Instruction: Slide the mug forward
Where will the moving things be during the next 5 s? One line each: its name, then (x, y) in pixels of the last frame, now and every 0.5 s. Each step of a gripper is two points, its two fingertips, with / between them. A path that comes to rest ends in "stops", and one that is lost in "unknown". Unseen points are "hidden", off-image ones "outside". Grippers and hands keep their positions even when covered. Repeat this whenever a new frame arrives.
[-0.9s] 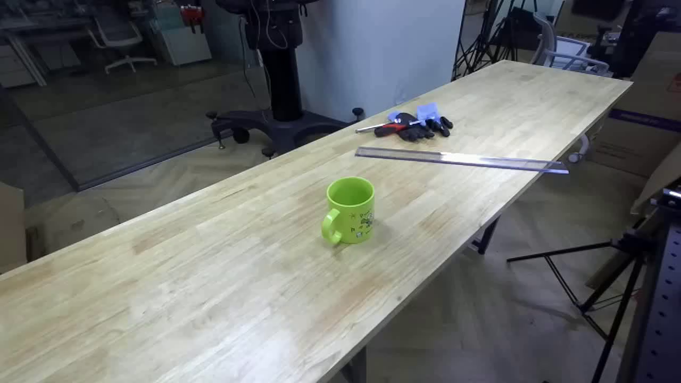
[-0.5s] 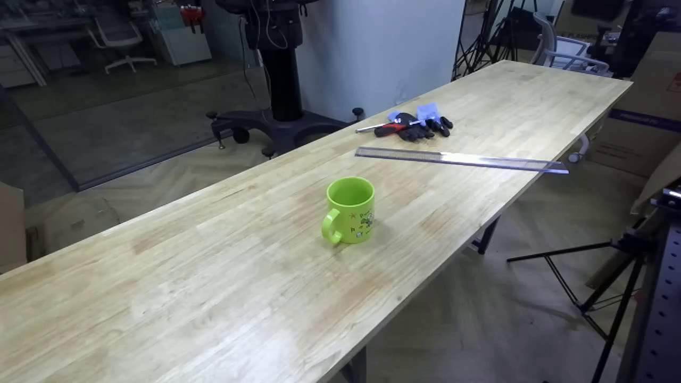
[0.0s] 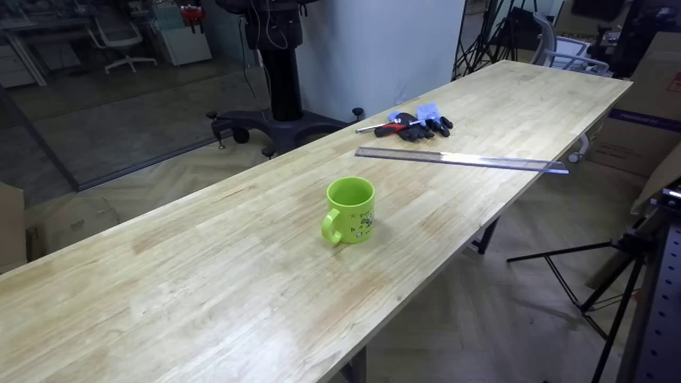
gripper: outside/(599, 3) outside outside (501, 31)/(461, 44) (413, 89)/(367, 102) (400, 115)/(355, 128) (419, 134)/(375, 151) (428, 154)/(388, 172) (408, 169)/(370, 188) (388, 173)/(352, 194) (379, 185)/(358, 198)

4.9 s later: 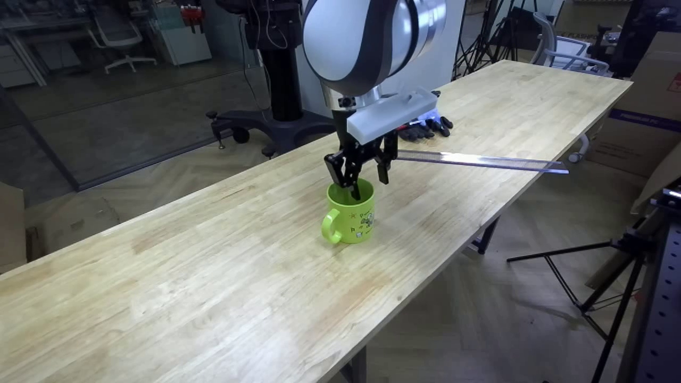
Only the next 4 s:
green mug: (349, 211) (345, 211) (341, 212) (351, 213) (370, 215) (398, 213) (405, 209) stops
gripper: (383, 182)/(357, 198) (365, 191)/(358, 195) (360, 193)/(356, 196) (361, 193)/(357, 196) (383, 198)/(378, 200) (428, 199)/(423, 200) (433, 196)/(425, 197) (444, 182)/(413, 187) (453, 161)/(407, 169)

